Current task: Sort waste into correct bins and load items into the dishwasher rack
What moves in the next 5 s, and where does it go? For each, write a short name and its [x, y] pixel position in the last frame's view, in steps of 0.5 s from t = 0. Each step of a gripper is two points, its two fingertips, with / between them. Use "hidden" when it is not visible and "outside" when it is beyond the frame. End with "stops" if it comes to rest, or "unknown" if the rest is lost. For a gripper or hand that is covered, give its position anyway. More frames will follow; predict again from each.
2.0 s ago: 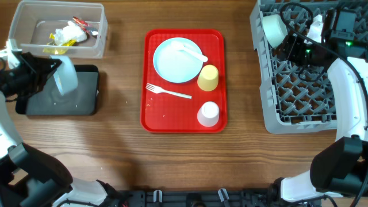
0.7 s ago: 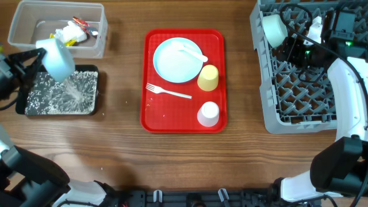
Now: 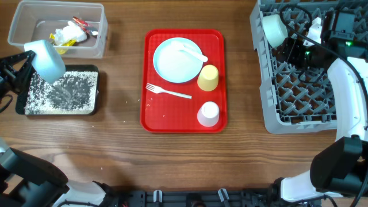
light blue bowl: [47, 61] [49, 64] [54, 69] [59, 74] [81, 65] [105, 53] [131, 64] [156, 79] [163, 91] [164, 92] [163, 98]
robot's left gripper: [33, 53]/[33, 53] [36, 56]/[36, 56] [45, 64]/[45, 64] [48, 67]/[48, 67] [50, 66]/[50, 66] [106, 48]/[106, 48] [163, 63]/[163, 63] [175, 80]/[176, 80] [179, 88]/[179, 88] [181, 87]/[181, 87] [171, 93]/[189, 94]

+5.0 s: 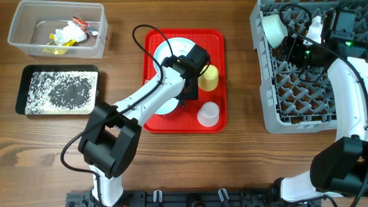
light blue bowl: [163, 98] [162, 97] [162, 97] [164, 97] [166, 98] [209, 37] [316, 18] [321, 34] [312, 49] [309, 52] [308, 54]
robot's left gripper: [171, 93]/[189, 94] [122, 65]/[154, 57] [62, 82]/[91, 62] [62, 82]/[91, 62] [62, 83]/[91, 62] [62, 83]/[91, 62] [62, 83]/[91, 62] [62, 82]/[91, 62] [62, 81]/[91, 61] stops
robot's right gripper: [275, 51]/[297, 60] [244, 48]/[264, 53] [174, 69]/[196, 63] [174, 94]/[189, 89] [180, 92]/[181, 92] [237, 33]/[238, 33] [328, 23]/[328, 23] [328, 40]/[328, 40] [319, 59]/[319, 59] [320, 55]/[320, 55] [314, 62]/[315, 62]

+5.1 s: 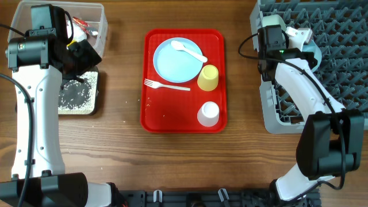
light blue bowl: [308, 55] [312, 51] [304, 49] [304, 51] [306, 55] [304, 57] [293, 59] [285, 65] stops
robot's left gripper: [64, 80]/[93, 60] [64, 80]/[93, 60] [64, 79]/[92, 59] [64, 79]/[92, 59] [64, 78]/[92, 59] [64, 78]/[92, 59] [64, 78]/[92, 59] [64, 78]/[92, 59] [64, 78]/[92, 59] [64, 79]/[93, 60] [60, 87]/[90, 70]
robot's right gripper: [315, 63]/[315, 63] [324, 51]/[325, 51] [309, 48]/[309, 48] [308, 49]/[308, 49] [313, 58]/[313, 58] [308, 58]/[309, 58] [294, 63]/[299, 61] [277, 69]/[285, 65] [264, 67]/[276, 62] [200, 68]/[221, 62] [199, 49]/[227, 42]

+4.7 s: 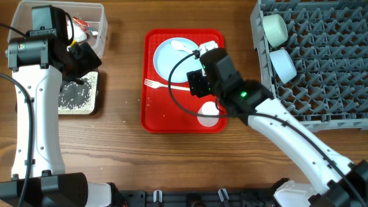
yellow cup: hidden hidden [208, 78] [208, 78] [214, 77] [246, 71] [271, 72] [285, 85] [300, 98] [310, 102] [317, 100]
robot's left gripper: [63, 83]/[93, 64] [59, 88]/[89, 70] stops
robot's right gripper: [190, 75]/[212, 68] [200, 53]/[229, 46] [197, 64]/[219, 60] [199, 77]/[218, 73] [201, 79]/[218, 76] [212, 68]/[232, 66] [294, 64]/[317, 70] [305, 91]/[324, 102] [301, 92]/[320, 103] [303, 90]/[320, 101] [318, 85]/[336, 97]

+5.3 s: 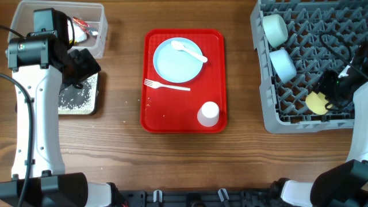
yellow cup: [318, 102] [313, 102] [311, 102] [309, 106] [303, 111] stops
pale pink cup: [209, 114] [209, 114] [209, 114] [209, 114] [209, 114] [209, 114] [209, 114] [209, 114] [210, 114] [215, 106] [273, 88]
robot's right gripper: [317, 89]/[335, 101] [313, 90]/[331, 101] [305, 89]/[325, 98] [308, 91]/[328, 101] [307, 89]/[330, 101] [288, 69]/[312, 78] [198, 88]/[226, 78] [198, 110]/[224, 101] [199, 114]/[218, 108] [207, 111]/[224, 107] [272, 75]/[292, 79]

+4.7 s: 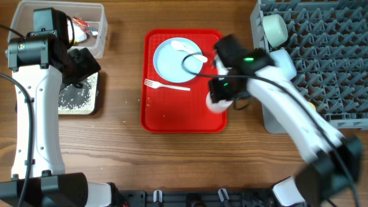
pale pink cup: [219, 100] [309, 80] [338, 101] [335, 101] [336, 101] [341, 101] [338, 106] [335, 110] stops
robot's right gripper: [214, 95]/[232, 92] [312, 75]/[332, 86] [339, 91]/[354, 105] [340, 88]/[354, 102] [342, 86]/[355, 101] [349, 88]/[364, 103] [349, 88]/[367, 106] [342, 84]/[364, 107] [255, 38]/[284, 44] [191, 48]/[216, 50] [192, 55]/[207, 57]

